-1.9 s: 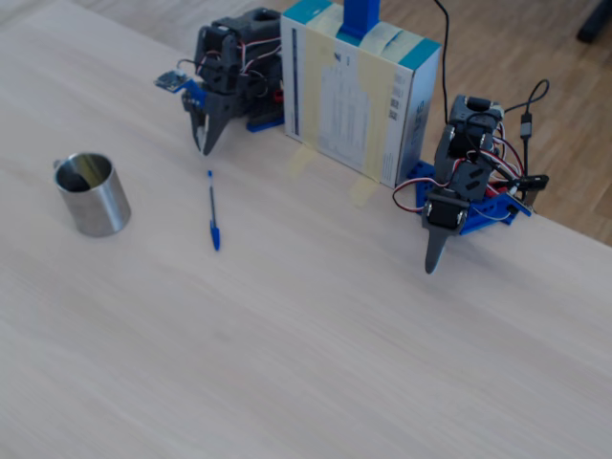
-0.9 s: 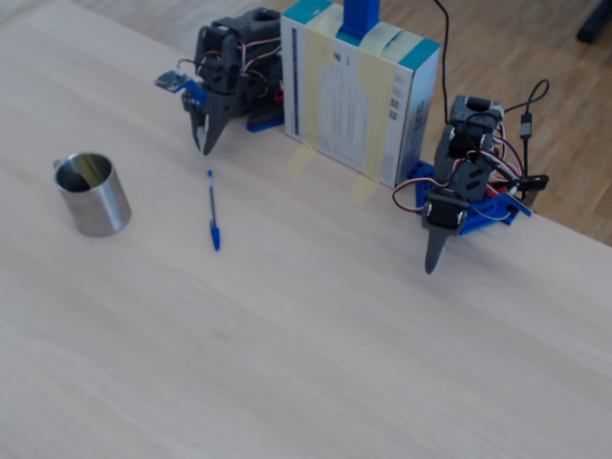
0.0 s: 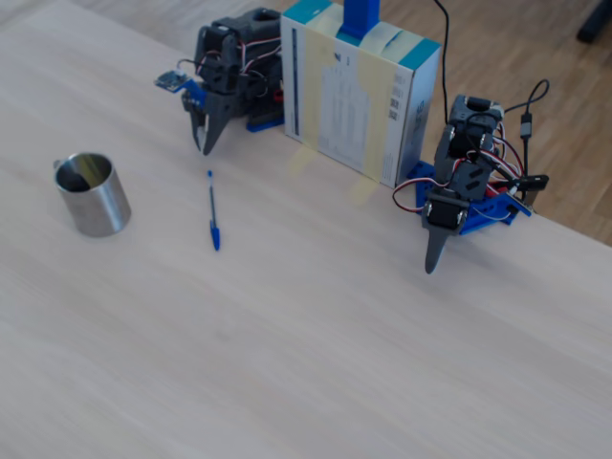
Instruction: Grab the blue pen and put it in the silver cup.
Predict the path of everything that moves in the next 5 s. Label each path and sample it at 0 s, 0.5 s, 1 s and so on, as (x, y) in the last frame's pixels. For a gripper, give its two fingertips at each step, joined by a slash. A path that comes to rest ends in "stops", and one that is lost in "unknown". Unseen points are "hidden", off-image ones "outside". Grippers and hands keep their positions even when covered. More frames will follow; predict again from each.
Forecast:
gripper: (198, 159)/(198, 159) (198, 159)/(198, 159) (204, 160)/(201, 156) (204, 158)/(199, 153) (205, 170)/(198, 165) (206, 183)/(198, 178) (211, 199)/(197, 190) (214, 207)/(200, 197) (214, 208)/(200, 199) (215, 208)/(201, 199) (209, 219)/(195, 210)

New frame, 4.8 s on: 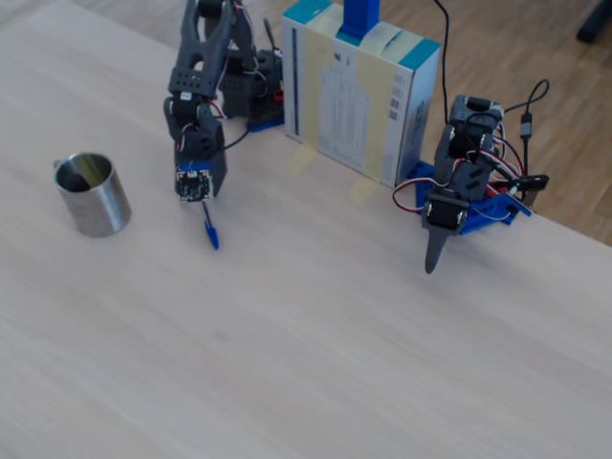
blue ballpoint pen: (207, 211) (207, 211) (207, 211) (207, 211) (206, 211) (207, 211) (208, 211) (210, 210) (210, 207) (209, 202) (210, 195)
gripper: (214, 208)/(200, 199) (209, 221)/(194, 213) (209, 220)/(193, 213) (209, 220)/(192, 214) (211, 220)/(203, 217) (209, 219)/(205, 218) (209, 219)/(207, 218) (209, 219)/(207, 218) (210, 217)/(208, 216) (210, 212)/(208, 212) (205, 199)/(203, 199)

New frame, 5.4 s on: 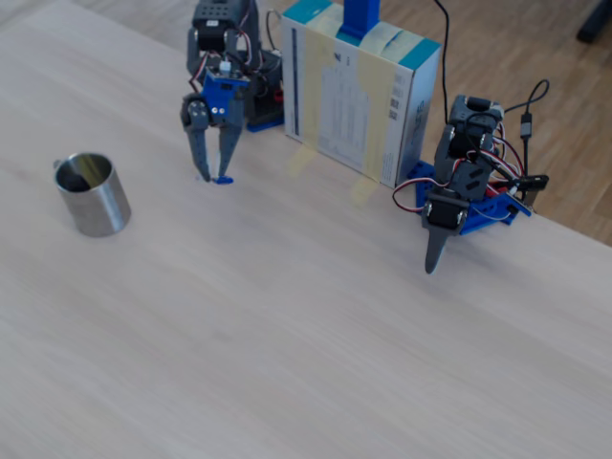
blue ballpoint pen: (215, 180) (219, 163) (184, 150) (146, 138) (116, 120) (94, 100) (76, 86) (68, 102) (67, 109) (68, 126) (68, 145)
gripper: (216, 185)/(213, 185) (220, 169)/(217, 170) (194, 143)/(192, 144) (144, 139)/(142, 140) (115, 134)/(114, 135) (98, 96)/(97, 97) (76, 87)/(75, 88) (64, 105)/(63, 106) (64, 114)/(64, 114) (58, 128)/(57, 128) (64, 149)/(63, 150)

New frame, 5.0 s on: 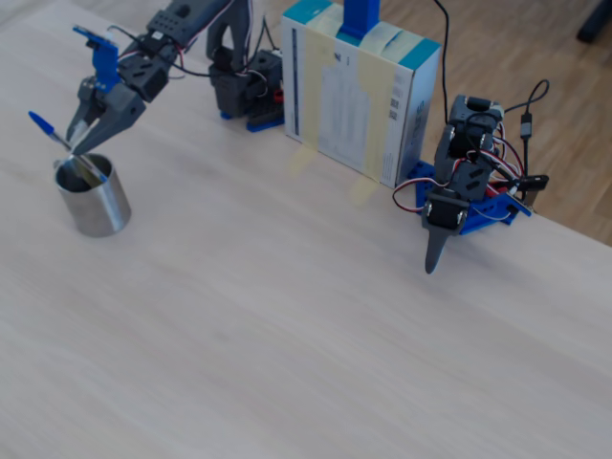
blue ballpoint pen: (68, 146) (69, 149) (75, 159) (70, 155) (64, 151) (61, 149) (65, 152) (70, 155) (74, 163) (75, 175) (76, 186)
gripper: (64, 150)/(63, 151) (70, 158)/(69, 158) (75, 164)/(74, 164) (73, 163)/(73, 163) (58, 154)/(58, 154) (57, 154)/(57, 154) (67, 161)/(66, 161) (69, 163)/(69, 163) (69, 163)/(69, 163) (69, 164)/(68, 163) (64, 154)/(58, 152)

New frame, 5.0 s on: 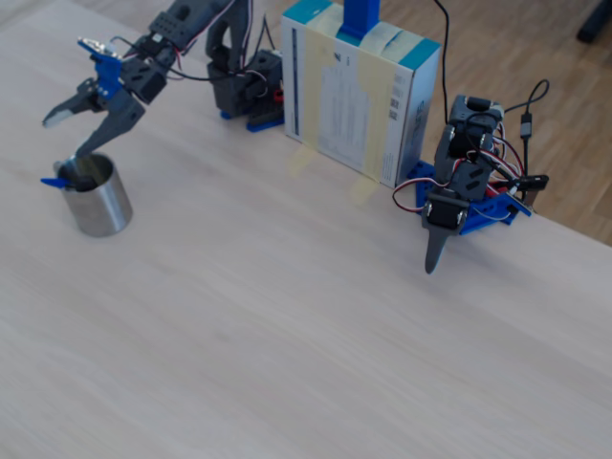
gripper: (64, 154)/(58, 152) (65, 145)/(59, 145) (76, 130)/(68, 136) (96, 116)/(87, 124) (110, 105)/(99, 115) (123, 113)/(112, 122) (131, 127)/(121, 134) (137, 137)/(127, 143) (156, 152)/(150, 151) (176, 160)/(171, 154) (195, 160)/(191, 149)

